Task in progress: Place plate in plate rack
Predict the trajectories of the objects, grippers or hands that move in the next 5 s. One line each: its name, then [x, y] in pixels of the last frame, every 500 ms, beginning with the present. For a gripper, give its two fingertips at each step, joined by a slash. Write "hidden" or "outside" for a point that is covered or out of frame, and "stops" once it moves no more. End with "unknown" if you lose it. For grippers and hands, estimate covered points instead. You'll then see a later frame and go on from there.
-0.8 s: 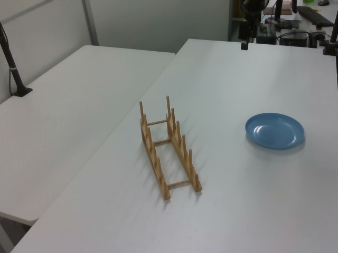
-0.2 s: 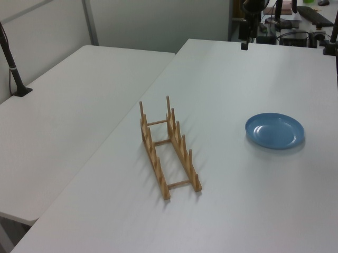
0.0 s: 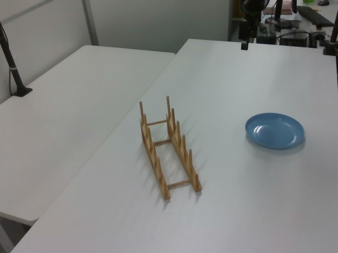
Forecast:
blue plate: [275, 131] [275, 131] [275, 131] [275, 131] [275, 131] [276, 130] [278, 128] [252, 103] [224, 82] [186, 74] [162, 79]
gripper: [253, 38]/[245, 49] [253, 38]/[245, 50] [254, 52]/[255, 64] [260, 78]/[268, 88] [265, 100]/[272, 109] [270, 112]/[273, 115] [268, 111]/[269, 112] [248, 85]/[249, 85] [225, 58]/[225, 59] [200, 54]/[200, 55] [182, 53]/[181, 54]

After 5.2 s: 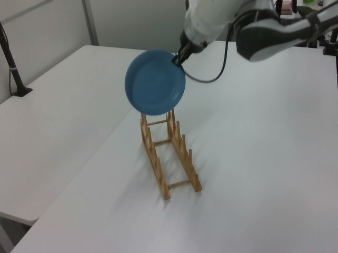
blue plate: [155, 82] [151, 92] [155, 98] [156, 96] [161, 95] [167, 108] [162, 112] stops
gripper: [179, 63]/[178, 64] [175, 71]/[175, 72] [179, 79]/[179, 80] [181, 78]/[180, 79] [187, 75]/[186, 76] [189, 84]/[187, 86] [189, 87]/[183, 95] [190, 77]/[173, 96] [195, 66]/[178, 83] [222, 43]/[212, 57] [259, 25]/[253, 35]

